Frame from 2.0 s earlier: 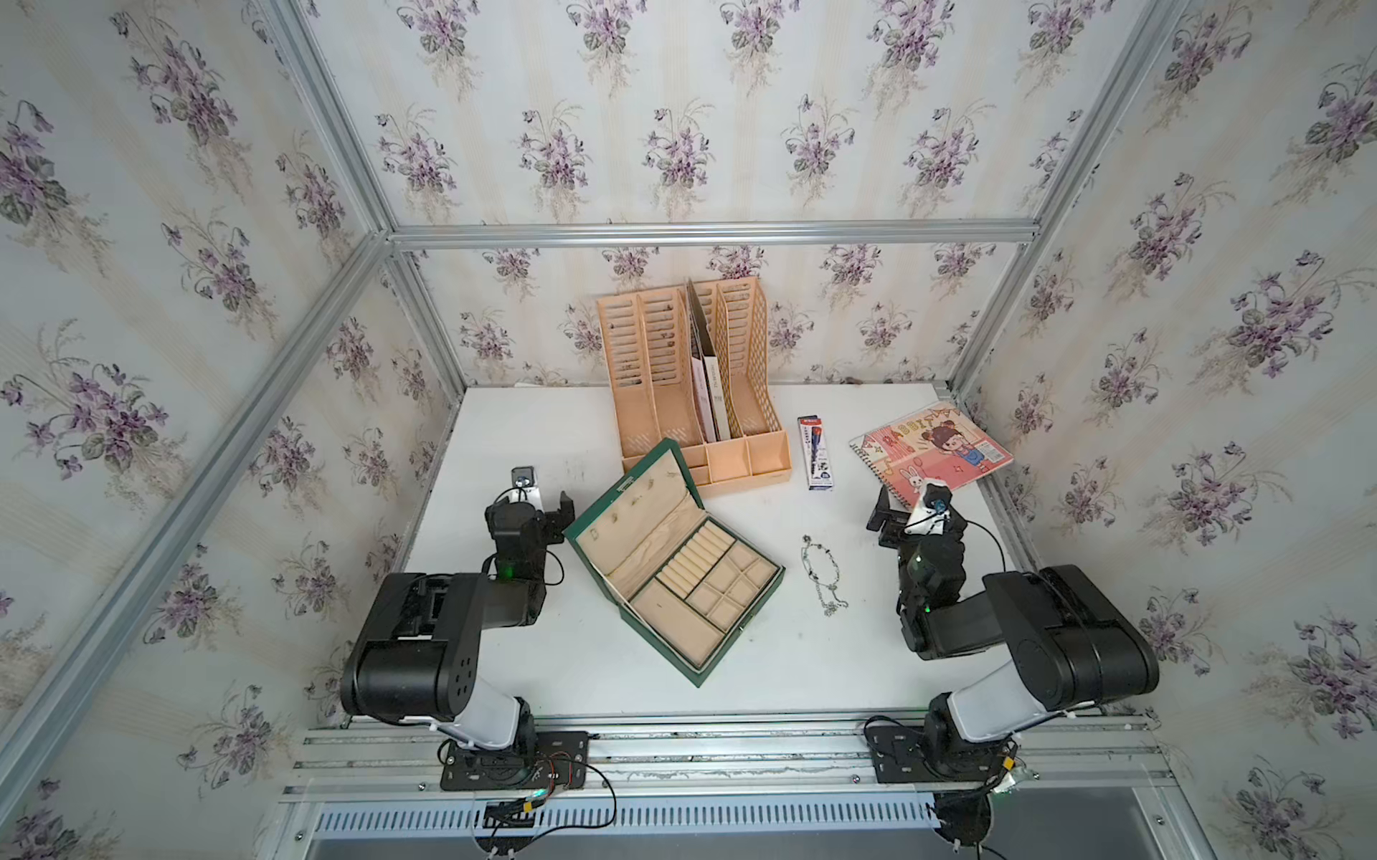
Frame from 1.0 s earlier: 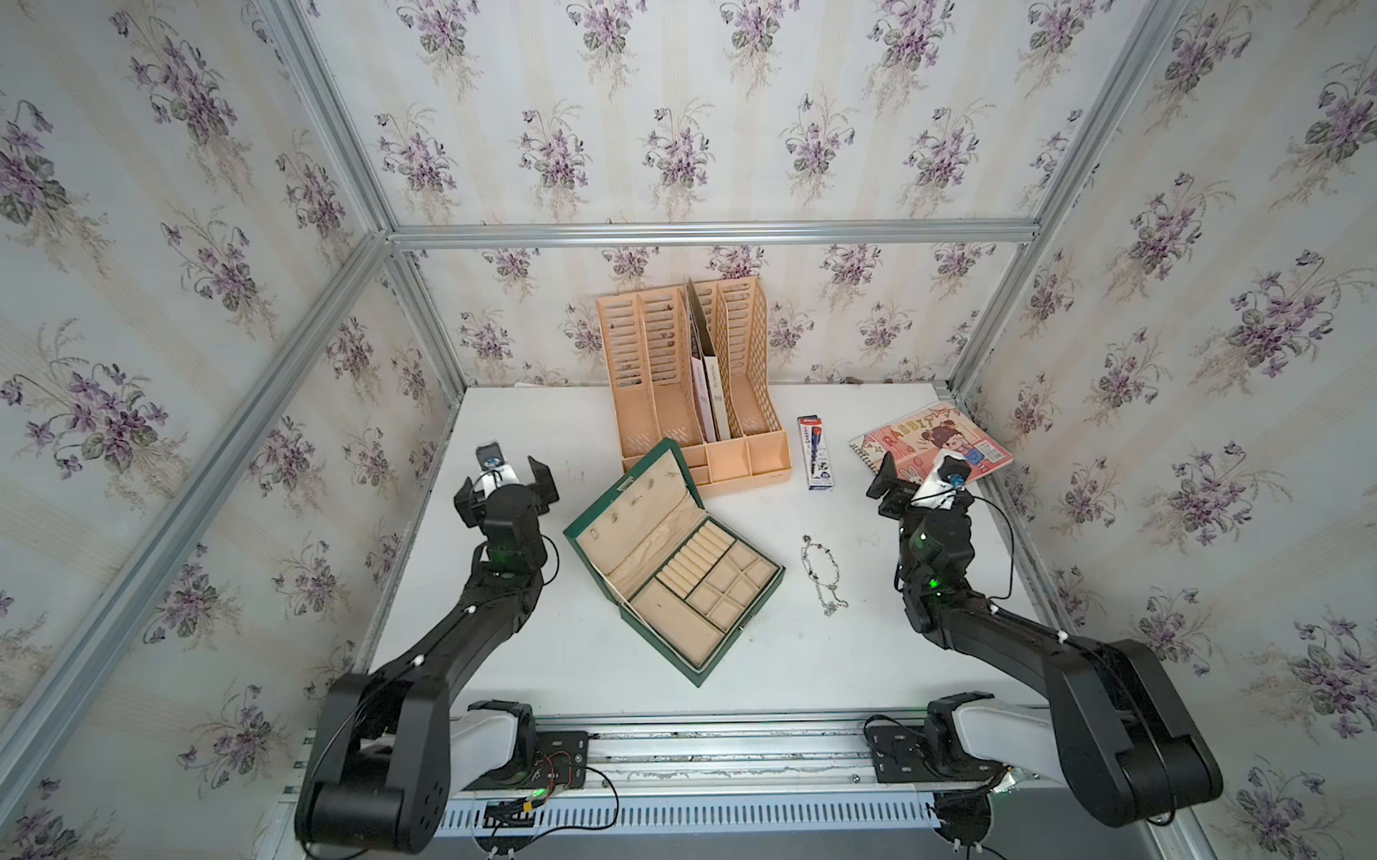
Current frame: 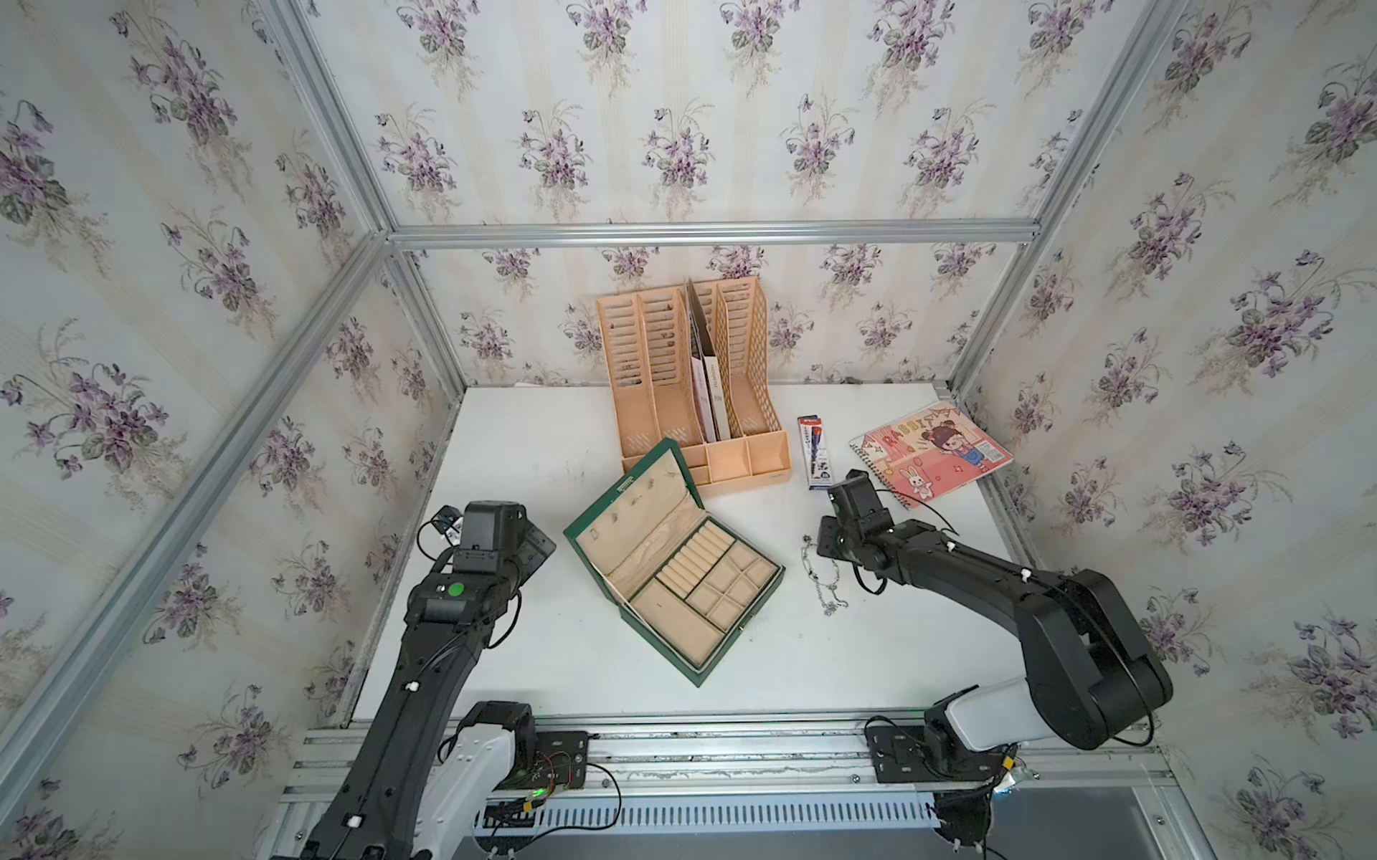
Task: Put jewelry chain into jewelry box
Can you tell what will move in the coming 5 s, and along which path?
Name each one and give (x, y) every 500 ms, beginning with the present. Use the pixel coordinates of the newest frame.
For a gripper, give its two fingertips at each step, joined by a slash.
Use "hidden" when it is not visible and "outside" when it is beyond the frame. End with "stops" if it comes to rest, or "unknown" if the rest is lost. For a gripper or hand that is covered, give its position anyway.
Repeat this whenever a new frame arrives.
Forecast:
silver jewelry chain: (822, 576) (822, 576) (822, 577) (822, 578) (810, 564) (802, 560) (800, 561) (800, 561) (800, 559) (800, 548) (811, 528)
robot's left gripper: (494, 579)/(535, 537) (499, 579)/(540, 539) (500, 578)/(541, 539) (498, 573)/(538, 533) (500, 566)/(539, 531) (579, 511)/(617, 503) (583, 518)/(624, 511) (574, 524)/(615, 515) (568, 527)/(610, 518) (576, 522)/(616, 514) (649, 502)/(687, 508)
robot's right gripper: (823, 535)/(846, 539) (805, 555)/(822, 556) (808, 560)/(810, 561) (815, 545)/(816, 546) (821, 515)/(823, 515) (823, 480)/(824, 480) (804, 552)/(823, 556) (785, 542)/(797, 545) (783, 541)/(784, 541) (803, 522)/(805, 523) (826, 487)/(827, 488)

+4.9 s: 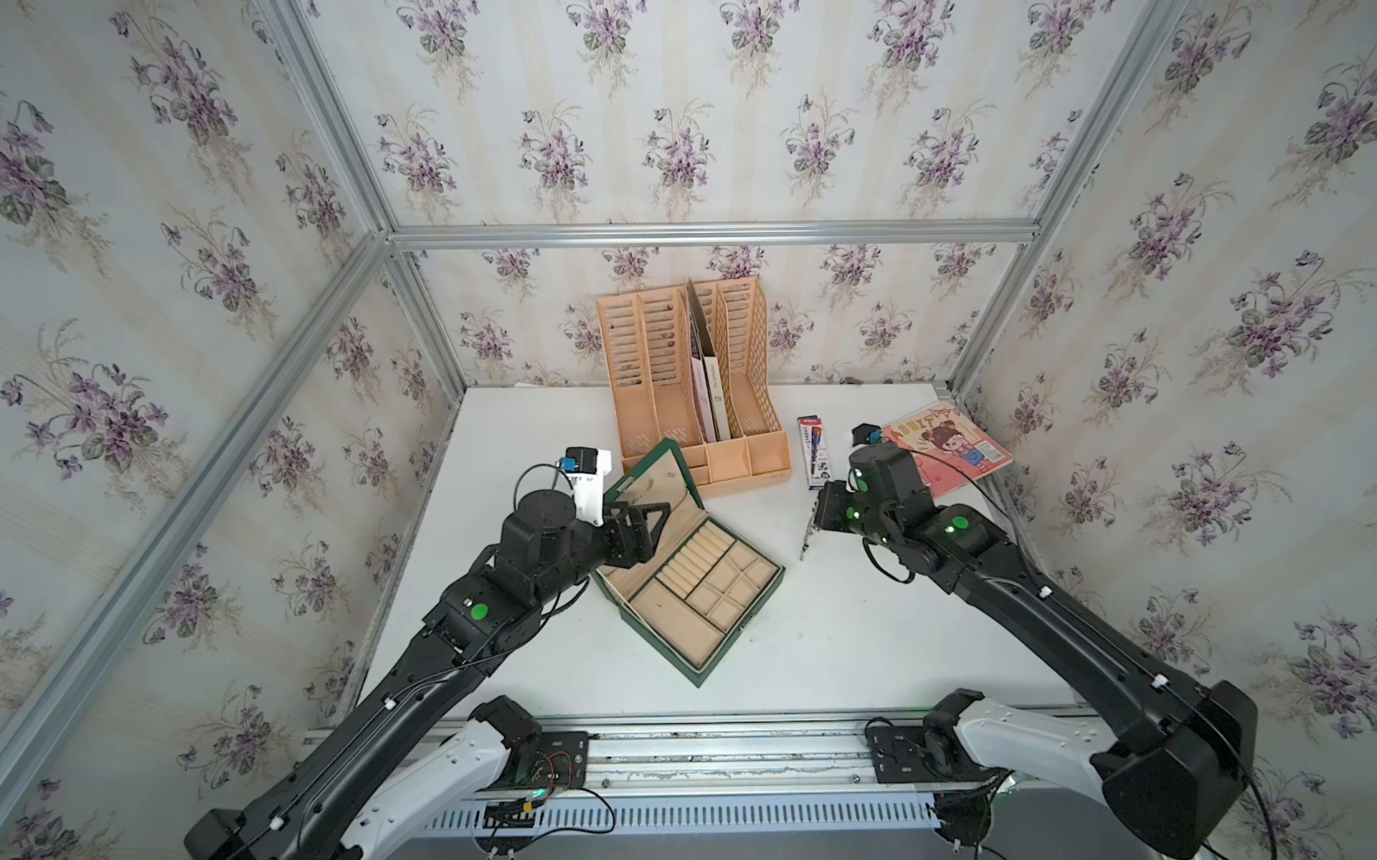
silver jewelry chain: (809, 531) (818, 516) (818, 516) (820, 516) (822, 515) (823, 515) (813, 522) (792, 544) (778, 555) (770, 550) (779, 557)
robot's left gripper: (631, 505)/(669, 507) (718, 497)/(749, 517) (771, 505)/(797, 533) (811, 510)/(834, 544) (821, 522)/(831, 538) (826, 528)/(827, 531) (821, 545)/(822, 547) (806, 538)/(807, 541) (785, 533)/(787, 536) (776, 531)/(777, 532) (792, 540)/(793, 541)
robot's right gripper: (821, 494)/(823, 494) (832, 476)/(834, 476) (835, 479)/(836, 479) (836, 482)/(837, 482) (837, 482)/(839, 482) (838, 483)/(839, 483) (824, 489)/(825, 489) (808, 495)/(831, 497) (828, 551)/(841, 537) (832, 582)/(834, 565) (812, 591)/(812, 577)

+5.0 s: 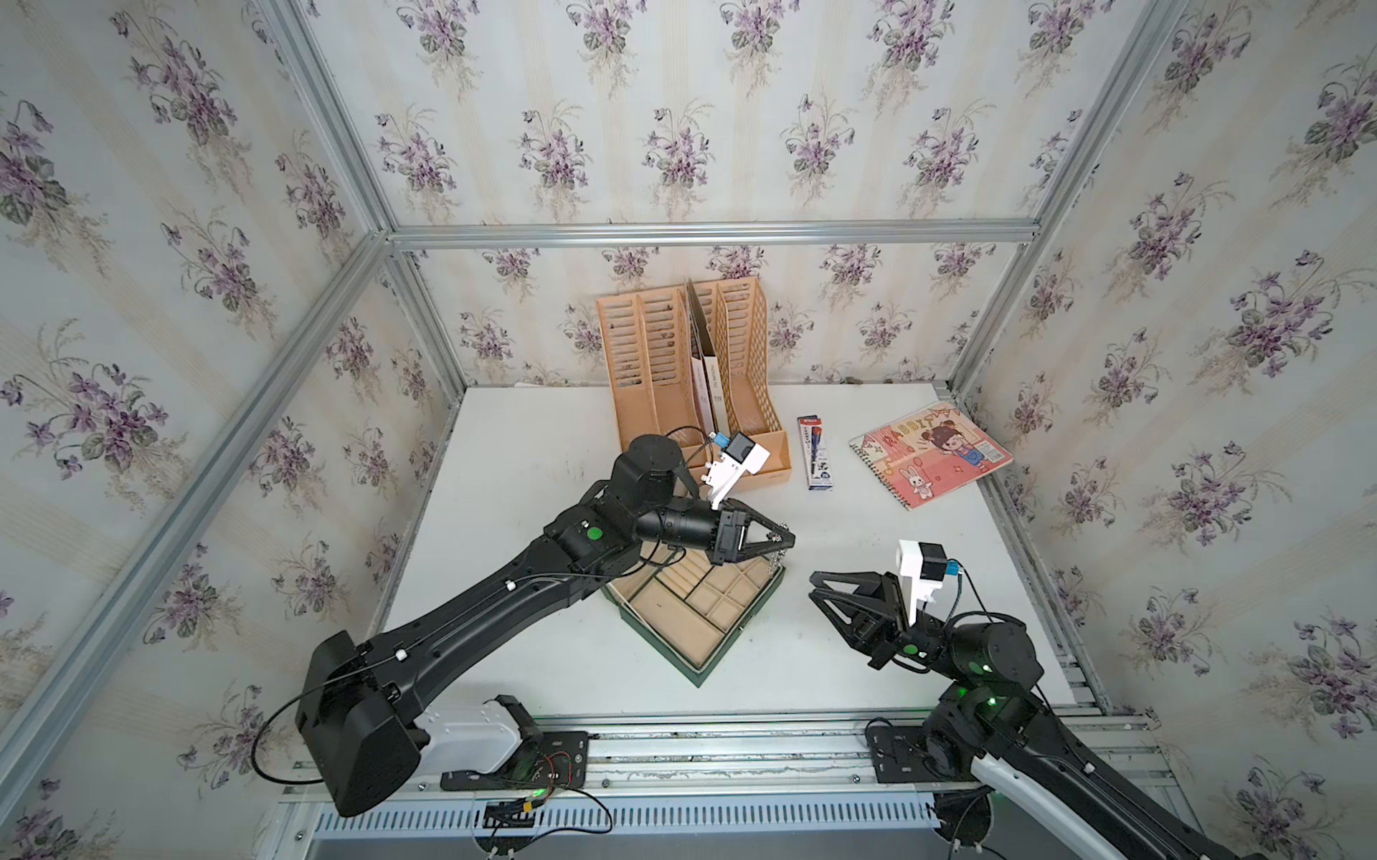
silver jewelry chain: (779, 557) (782, 563) (779, 574) (773, 586) (767, 594) (766, 596) (764, 596) (768, 594) (781, 593) (809, 540) (815, 527)
robot's left gripper: (792, 540)/(793, 541) (797, 547)/(798, 548) (791, 561)/(791, 563) (786, 574)/(786, 576) (785, 576)/(786, 578) (785, 576)/(785, 578) (784, 578)/(784, 580) (780, 579)/(780, 580) (777, 557)/(783, 582) (749, 529)/(773, 557) (692, 508)/(731, 524)
robot's right gripper: (812, 591)/(812, 577) (795, 593)/(795, 580) (820, 580)/(824, 560) (789, 581)/(793, 563) (779, 591)/(782, 574) (773, 588)/(775, 579) (773, 577)/(774, 571) (783, 579)/(783, 578) (798, 559)/(798, 558) (841, 516)/(842, 515) (851, 499)/(853, 499)

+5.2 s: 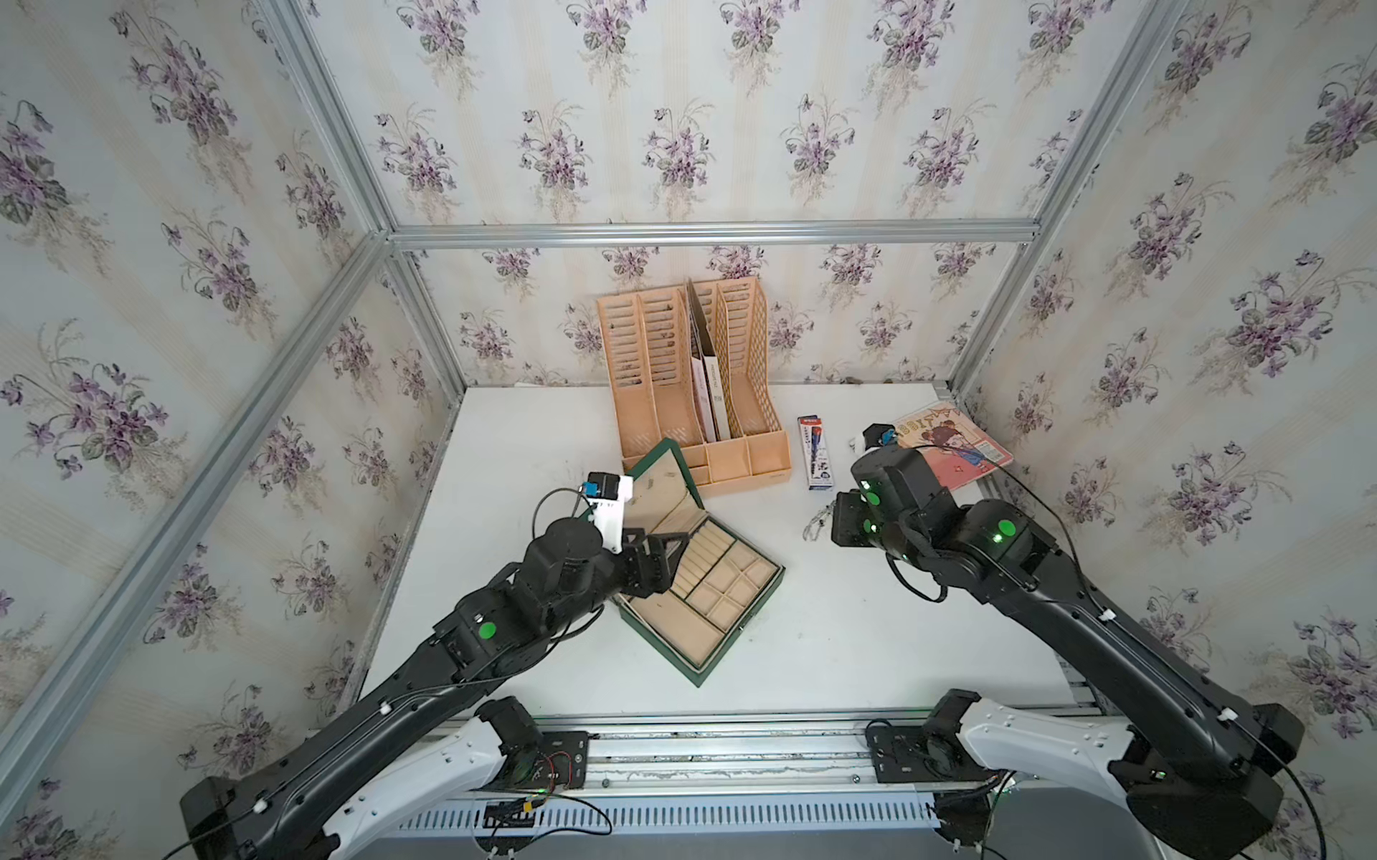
silver jewelry chain: (818, 522) (820, 559) (822, 559) (822, 554) (822, 548) (822, 542) (829, 536) (826, 530) (831, 528) (832, 533) (841, 527)
green jewelry box: (673, 563) (673, 563) (673, 563) (685, 565) (700, 566) (714, 568) stops
robot's left gripper: (647, 532)/(687, 537) (567, 622)/(608, 606) (617, 627)/(657, 613) (639, 627)/(649, 623) (636, 605)/(640, 604) (646, 590)/(650, 591) (623, 556)/(661, 556) (669, 516)/(691, 502) (677, 505)/(690, 486) stops

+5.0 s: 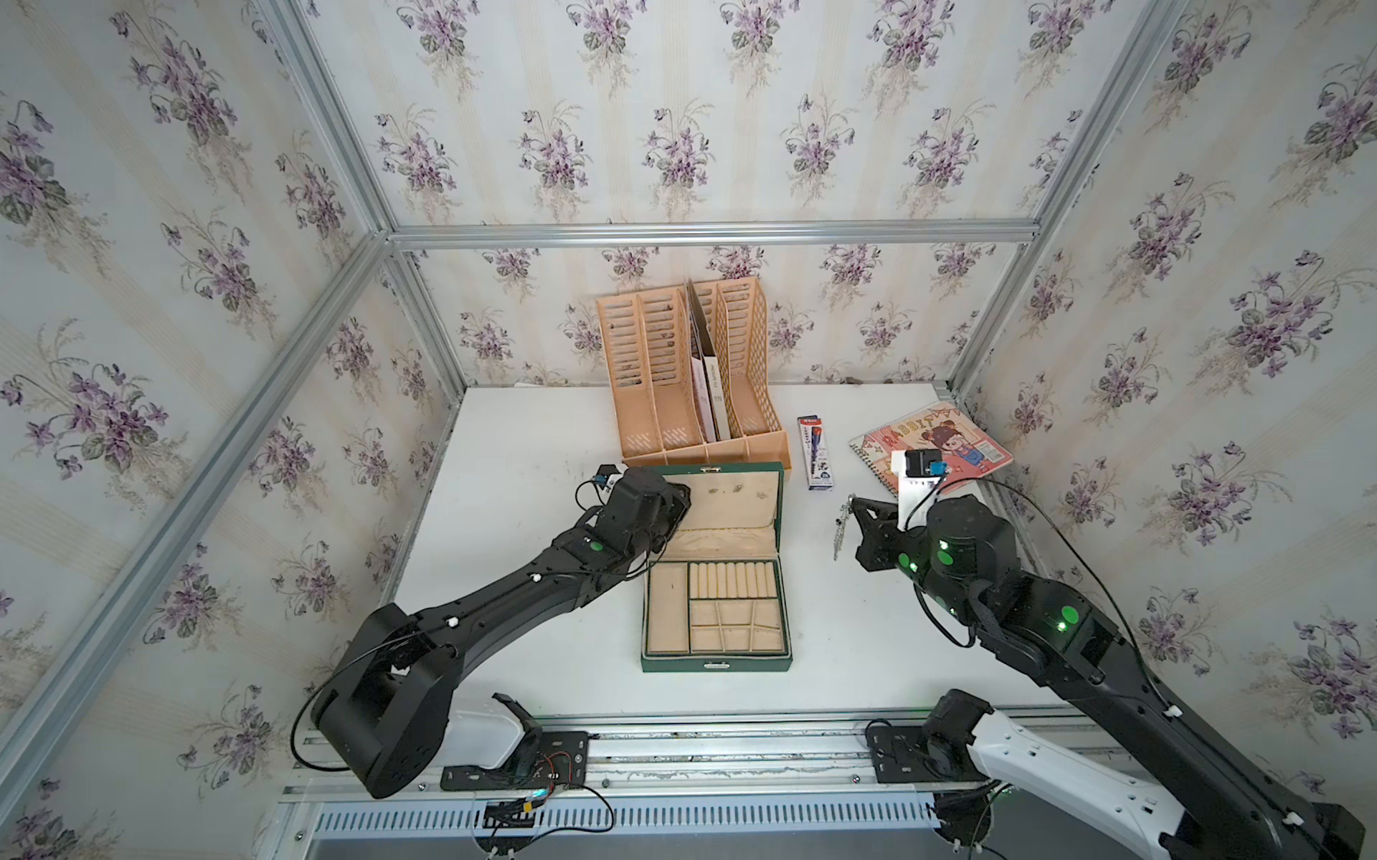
silver jewelry chain: (841, 527) (839, 527) (837, 533) (837, 529) (841, 526) (844, 528) (847, 529) (842, 523) (822, 528) (803, 532) (788, 534)
robot's left gripper: (679, 502)/(686, 489) (677, 505)/(683, 495) (676, 509)/(681, 501) (671, 511)/(677, 501) (678, 510)/(693, 490) (679, 511)/(690, 496) (678, 508)/(687, 496) (670, 483)/(693, 466) (684, 516)/(703, 527) (726, 529)/(741, 555) (760, 526)/(775, 555)
robot's right gripper: (855, 502)/(856, 502) (856, 502)/(857, 502) (856, 502)/(858, 502) (859, 502)/(860, 502) (859, 504)/(860, 504) (861, 503)/(862, 503) (863, 503)/(864, 503) (862, 482)/(864, 482) (816, 495)/(817, 495) (806, 509)/(807, 508) (809, 511)/(811, 510)

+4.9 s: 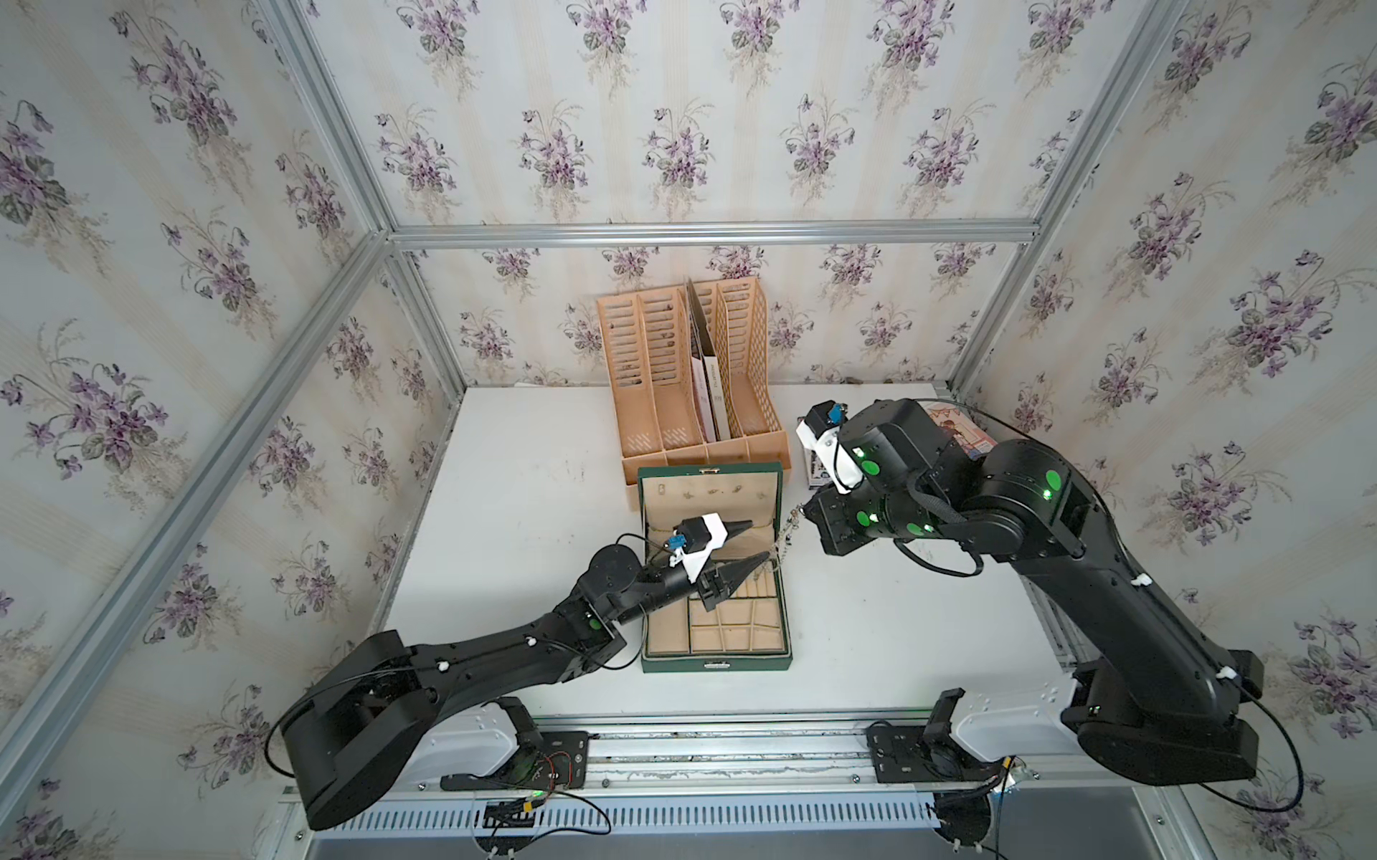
silver jewelry chain: (788, 535) (792, 531) (809, 540) (794, 529) (805, 527) (769, 517) (733, 507) (697, 497) (706, 505) (714, 510) (718, 511)
robot's left gripper: (753, 526)/(768, 555) (786, 535)/(798, 569) (793, 544)/(798, 558) (794, 542)/(800, 559) (799, 552)/(800, 554) (750, 537)/(751, 539) (683, 532)/(685, 534) (671, 518)/(673, 519) (675, 516)/(698, 534) (694, 521)/(722, 550) (716, 513)/(738, 538)
robot's right gripper: (808, 511)/(809, 510) (815, 509)/(816, 508) (817, 508)/(818, 508) (818, 508)/(819, 508) (819, 509)/(820, 508) (791, 511)/(792, 511) (736, 494)/(737, 493) (714, 489)/(715, 488) (718, 478)/(719, 477) (729, 486)/(730, 486) (729, 487)/(730, 486)

